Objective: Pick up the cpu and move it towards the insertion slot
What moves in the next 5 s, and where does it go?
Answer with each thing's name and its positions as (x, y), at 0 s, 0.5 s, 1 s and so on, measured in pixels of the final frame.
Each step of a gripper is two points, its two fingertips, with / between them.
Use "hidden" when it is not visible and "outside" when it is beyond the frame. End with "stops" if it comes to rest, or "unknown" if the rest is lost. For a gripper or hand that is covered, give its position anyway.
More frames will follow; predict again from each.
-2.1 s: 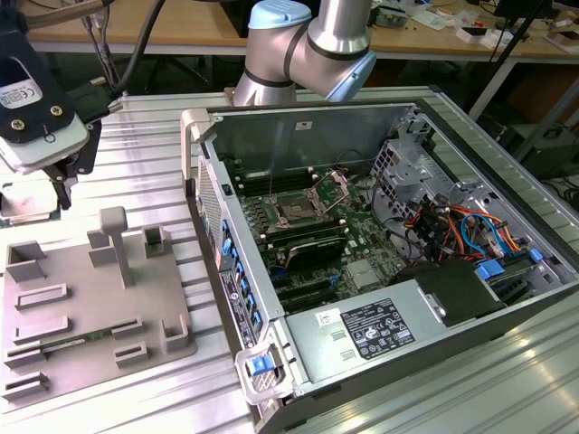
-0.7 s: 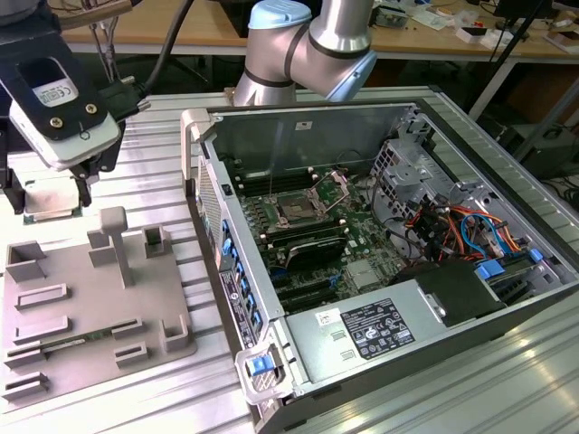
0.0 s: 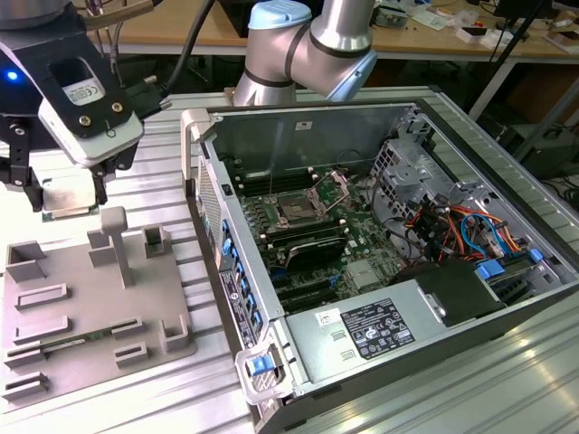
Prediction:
square silver CPU: (70, 196) (98, 193) (143, 187) (154, 186) (161, 185) (164, 185) (167, 184) (172, 183) (177, 183) (183, 182) (189, 181)
gripper: (100, 196)/(46, 204) (109, 195)/(56, 203) (170, 187)/(123, 193) (180, 185)/(135, 192) (189, 184)/(144, 190) (191, 184)/(146, 190) (191, 184)/(146, 190) (191, 184)/(146, 190) (194, 183)/(150, 189) (201, 182)/(158, 188) (211, 181)/(168, 187)

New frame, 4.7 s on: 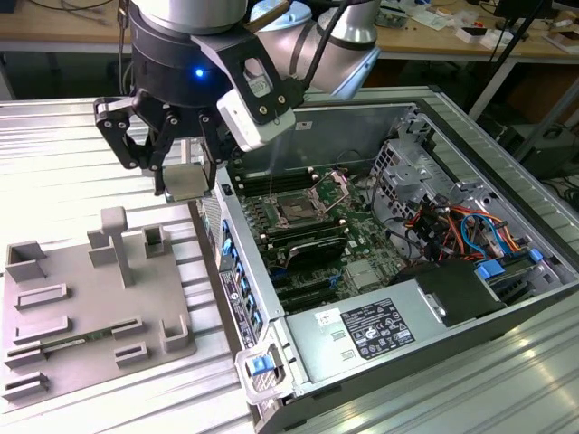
square silver CPU: (185, 182) (192, 181) (199, 180) (204, 179) (209, 178) (217, 177) (224, 177) (229, 176) (234, 176) (238, 175) (243, 175)
gripper: (206, 182)/(163, 188) (213, 181)/(170, 187) (218, 180)/(176, 186) (224, 179)/(182, 185) (229, 178)/(188, 184) (237, 177)/(196, 183) (242, 177)/(201, 182) (247, 176)/(207, 182) (251, 175)/(212, 181) (255, 175)/(216, 180) (259, 174)/(220, 180)

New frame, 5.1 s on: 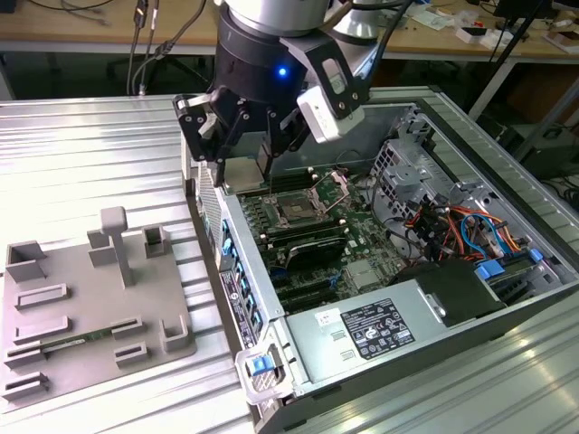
square silver CPU: (243, 175) (247, 175) (251, 174) (255, 174) (260, 173) (264, 173) (270, 172) (275, 171) (281, 170) (286, 170) (289, 170)
gripper: (260, 174)/(221, 180) (263, 174)/(225, 179) (267, 173)/(229, 179) (270, 173)/(233, 178) (275, 172)/(238, 177) (279, 172)/(243, 177) (284, 171)/(248, 176) (290, 170)/(254, 175) (295, 169)/(260, 174) (300, 169)/(265, 174) (304, 168)/(269, 173)

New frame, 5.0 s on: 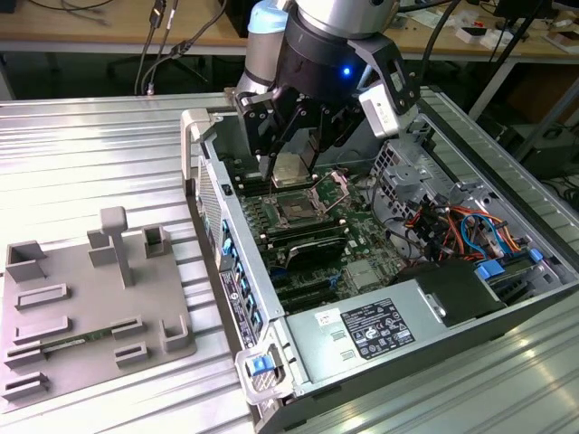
square silver CPU: (289, 170) (294, 169) (296, 168) (297, 168) (299, 168) (300, 167) (304, 165) (307, 164) (308, 163) (308, 160) (308, 157)
gripper: (304, 168)/(269, 173) (307, 168)/(273, 173) (308, 168)/(274, 173) (309, 167)/(275, 172) (311, 167)/(277, 171) (313, 166)/(280, 170) (317, 164)/(284, 169) (319, 163)/(287, 168) (320, 162)/(288, 166) (319, 159)/(287, 163) (320, 157)/(288, 161)

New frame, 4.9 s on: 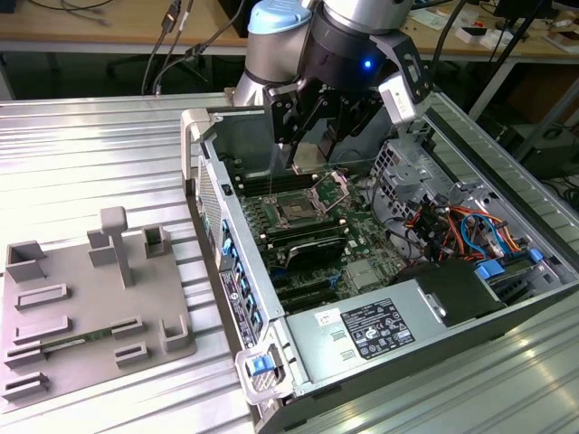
square silver CPU: (308, 157) (308, 156) (308, 154) (309, 153) (311, 153) (313, 152) (315, 151) (316, 148) (316, 145) (316, 141) (316, 138)
gripper: (320, 157)/(288, 161) (319, 155)/(288, 159) (320, 154)/(288, 158) (320, 153)/(289, 157) (322, 152)/(291, 156) (325, 152)/(294, 155) (327, 151)/(297, 154) (327, 148)/(297, 151) (325, 143)/(296, 146) (325, 140)/(296, 143) (326, 138)/(297, 141)

